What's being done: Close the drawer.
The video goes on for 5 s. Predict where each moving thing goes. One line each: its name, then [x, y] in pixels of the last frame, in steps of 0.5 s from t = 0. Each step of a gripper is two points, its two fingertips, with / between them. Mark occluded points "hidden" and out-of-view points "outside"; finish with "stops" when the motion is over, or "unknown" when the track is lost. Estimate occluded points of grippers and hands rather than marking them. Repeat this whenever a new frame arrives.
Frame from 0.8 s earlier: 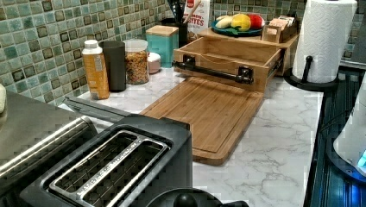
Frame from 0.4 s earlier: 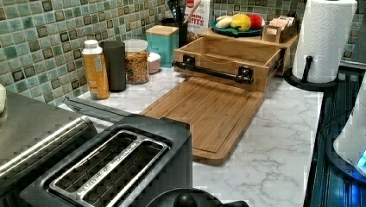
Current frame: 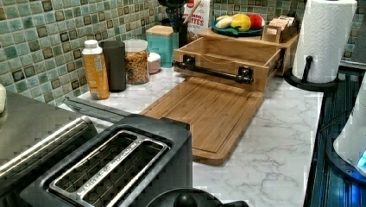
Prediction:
wooden drawer with black handle: [229, 60] [229, 60] [229, 60] [229, 60] [230, 59] [234, 56] [242, 51] [247, 47] stops
black robot gripper: [176, 33]/[178, 31] [181, 50]/[184, 48] [186, 67]/[189, 65] [196, 81]/[198, 79] [202, 81]/[204, 79] [208, 76]/[210, 74] [219, 68]/[221, 66] [226, 62]/[229, 60] stops

